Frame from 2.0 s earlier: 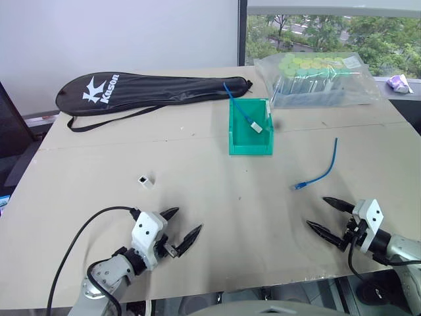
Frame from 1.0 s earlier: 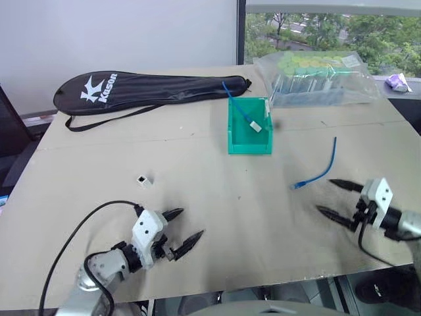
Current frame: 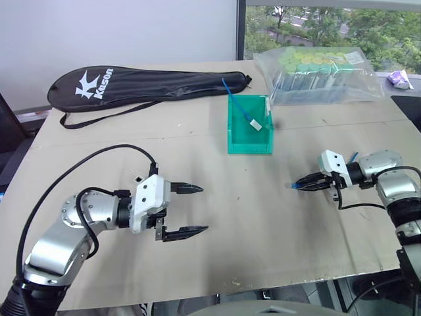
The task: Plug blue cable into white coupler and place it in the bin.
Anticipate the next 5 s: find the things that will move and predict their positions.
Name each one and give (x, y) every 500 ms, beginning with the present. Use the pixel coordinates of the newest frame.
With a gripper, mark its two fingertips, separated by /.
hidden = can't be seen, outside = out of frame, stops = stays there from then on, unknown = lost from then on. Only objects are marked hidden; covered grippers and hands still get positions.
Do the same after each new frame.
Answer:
blue network cable: (330, 176) (284, 179) (275, 179) (276, 177) (277, 171) (284, 165) (290, 165) (298, 159) (304, 155) (296, 157) (296, 157)
left gripper: (203, 190)/(209, 226) (194, 179)/(200, 213) (216, 176)/(222, 205) (232, 178)/(236, 197) (243, 184)/(245, 187) (261, 179)/(261, 181) (262, 182)/(262, 185) (251, 183)/(254, 189) (207, 184)/(219, 194) (133, 187)/(152, 184) (138, 173)/(156, 171)
right gripper: (295, 182)/(294, 188) (247, 177)/(247, 190) (271, 184)/(265, 209) (294, 190)/(280, 217) (287, 188)/(273, 211) (267, 184)/(261, 196) (268, 172)/(265, 177) (270, 166)/(267, 170) (272, 164)/(269, 168) (262, 169)/(259, 173) (262, 167)/(259, 172)

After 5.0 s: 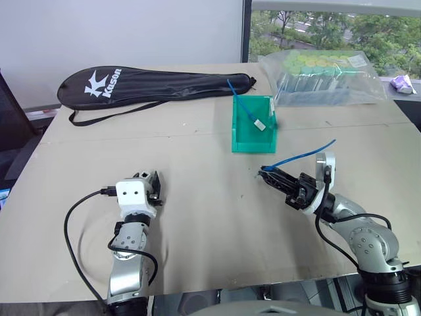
blue network cable: (296, 157) (296, 157) (292, 150) (287, 147) (287, 146) (272, 141) (268, 143) (274, 124) (285, 92) (281, 81) (269, 89)
white cable coupler: (144, 180) (145, 177) (209, 181) (249, 185) (251, 184) (249, 184) (248, 185) (245, 169) (241, 141) (240, 127) (237, 132)
left gripper: (138, 173)/(156, 171) (141, 174)/(154, 171) (209, 177)/(216, 182) (251, 179)/(256, 190) (253, 179)/(257, 190) (251, 179)/(256, 189) (249, 179)/(255, 190) (236, 169)/(244, 181) (214, 151)/(228, 166) (202, 143)/(221, 158) (199, 152)/(219, 168)
right gripper: (262, 167)/(259, 172) (262, 166)/(259, 171) (255, 167)/(253, 173) (250, 173)/(248, 180) (251, 174)/(250, 181) (248, 174)/(246, 181) (247, 175)/(245, 182) (246, 157)/(243, 164) (245, 127)/(241, 134) (254, 116)/(249, 124) (276, 130)/(266, 143)

